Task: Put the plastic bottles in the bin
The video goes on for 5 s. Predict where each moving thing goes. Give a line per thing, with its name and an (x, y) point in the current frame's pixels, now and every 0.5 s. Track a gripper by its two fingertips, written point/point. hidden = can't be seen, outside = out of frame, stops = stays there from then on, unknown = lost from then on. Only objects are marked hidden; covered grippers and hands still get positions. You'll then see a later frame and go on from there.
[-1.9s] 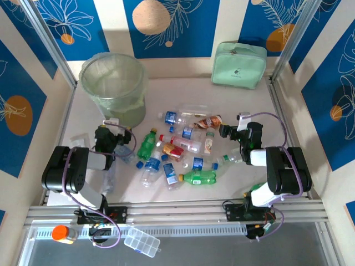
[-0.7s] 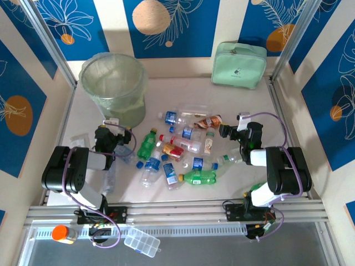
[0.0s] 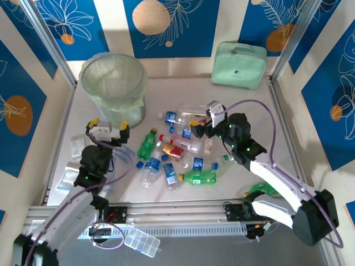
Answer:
green bottle with yellow cap: (263, 189) (263, 189) (263, 189) (263, 189) (263, 189) (261, 187) (255, 182) (251, 178) (248, 175) (244, 172) (242, 171)
robot's left gripper: (99, 119)/(122, 121) (105, 124)/(126, 127) (112, 143)/(131, 136) (126, 147)/(147, 143) (129, 147)/(150, 144) (129, 147)/(150, 144) (128, 146)/(149, 144) (125, 145)/(146, 143) (120, 143)/(142, 142) stops
robot's right gripper: (193, 120)/(210, 108) (188, 131)/(208, 120) (243, 143)/(261, 160) (255, 167)/(265, 187) (260, 172)/(268, 191) (261, 176)/(271, 193) (258, 169)/(266, 183) (257, 167)/(264, 178) (253, 161)/(257, 173) (250, 158)/(260, 173) (243, 163)/(254, 176)

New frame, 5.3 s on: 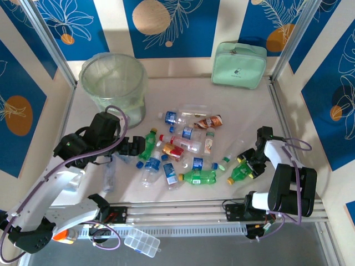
green bottle with yellow cap: (241, 171) (240, 171) (237, 153) (220, 134) (207, 125) (201, 120) (195, 115) (165, 94) (135, 72) (118, 68) (116, 76)
robot's left gripper: (121, 141)/(142, 143) (122, 138)/(143, 140) (130, 132)/(150, 135) (160, 129)/(175, 132) (190, 124)/(197, 127) (197, 123)/(203, 125) (200, 121)/(203, 122) (186, 112)/(191, 113) (133, 75)/(144, 73) (114, 77)/(125, 72) (113, 91)/(122, 85)
robot's right gripper: (242, 163)/(251, 175) (242, 165)/(250, 174) (243, 147)/(251, 157) (220, 123)/(228, 131) (204, 107)/(210, 113) (195, 104)/(200, 109) (193, 105)/(198, 110) (202, 102)/(213, 108) (214, 111)/(227, 117) (221, 119)/(235, 126) (222, 122)/(236, 130)

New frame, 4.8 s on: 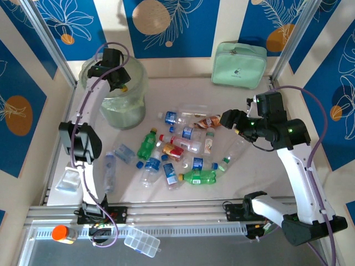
clear bluish unlabeled bottle: (109, 173) (109, 173) (109, 173) (109, 173) (109, 173) (109, 173) (111, 172) (117, 168) (117, 167) (116, 163) (114, 158)
robot's left gripper: (114, 84)/(123, 78) (113, 99)/(126, 90) (113, 96)/(127, 86) (113, 88)/(134, 82) (100, 142)/(122, 138) (96, 181)/(115, 173) (101, 178)/(118, 174) (110, 175)/(122, 172) (113, 175)/(122, 171) (108, 173)/(117, 168) (107, 165)/(115, 161)
robot's right gripper: (223, 121)/(237, 129) (222, 123)/(236, 131) (223, 121)/(237, 129) (209, 129)/(227, 130) (209, 139)/(225, 140) (207, 138)/(222, 140) (207, 138)/(222, 140) (207, 137)/(220, 139) stops

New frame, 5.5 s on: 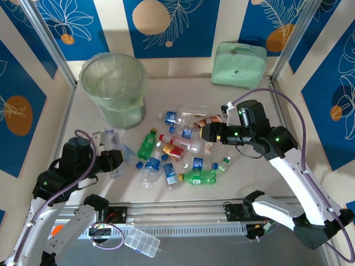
clear bluish unlabeled bottle: (113, 153) (114, 117) (115, 81) (115, 69) hidden hidden hidden hidden hidden hidden hidden
robot's left gripper: (115, 155)/(122, 154) (124, 107)/(131, 105) (118, 71)/(124, 66) (118, 78)/(123, 72) (121, 96)/(124, 90) (121, 106)/(125, 95) (120, 106)/(125, 91) (113, 91)/(118, 74) (113, 101)/(126, 89) (124, 142)/(137, 137) (127, 144)/(140, 140)
robot's right gripper: (202, 133)/(214, 134) (201, 131)/(214, 132) (206, 131)/(219, 133) (210, 136)/(224, 137) (211, 137)/(226, 138) (211, 136)/(226, 138) (213, 135)/(228, 137) (214, 132)/(228, 134) (212, 132)/(226, 136) (218, 136)/(234, 145) (222, 143)/(238, 154)

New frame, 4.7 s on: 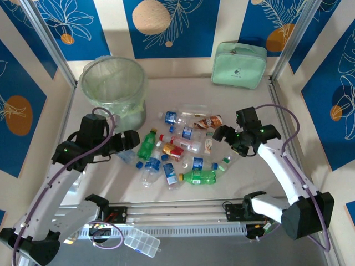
clear bottle with green label: (231, 155) (231, 155) (231, 155) (232, 153) (230, 147) (217, 131) (199, 121) (188, 117) (187, 116) (167, 101) (144, 84)
robot's left gripper: (125, 143)/(139, 139) (127, 146)/(141, 142) (128, 147)/(142, 143) (129, 148)/(142, 144) (131, 143)/(144, 139) (154, 134)/(166, 133) (182, 123)/(186, 119) (192, 119)/(190, 115) (194, 117)/(192, 114) (180, 107)/(180, 105) (143, 81)/(151, 80)
robot's right gripper: (217, 138)/(234, 148) (228, 145)/(243, 157) (233, 144)/(247, 154) (232, 146)/(242, 153) (237, 138)/(245, 145) (218, 118)/(227, 124) (200, 105)/(204, 110) (189, 102)/(191, 106) (188, 103)/(190, 106) (196, 102)/(202, 107) (211, 109)/(221, 117)

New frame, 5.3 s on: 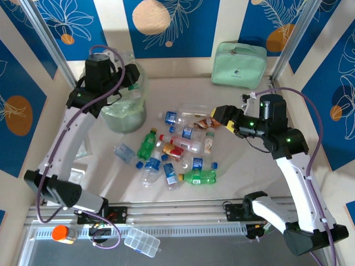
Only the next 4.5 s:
clear bottle with green label: (131, 74) (116, 78) hidden hidden hidden hidden hidden hidden hidden hidden
robot's left gripper: (125, 74)/(135, 70) (106, 74)/(114, 68) (110, 98)/(114, 88) (116, 104)/(120, 91) (117, 98)/(120, 82) (103, 92)/(109, 74) (91, 130)/(101, 114) (95, 162)/(104, 147) (109, 170)/(118, 153) (117, 163)/(127, 148)
robot's right gripper: (213, 114)/(225, 122) (215, 119)/(227, 127) (217, 120)/(230, 128) (217, 120)/(231, 128) (218, 122)/(232, 130) (212, 133)/(227, 138) (202, 143)/(216, 144) (198, 143)/(213, 144) (199, 141)/(214, 142) (205, 141)/(219, 144)

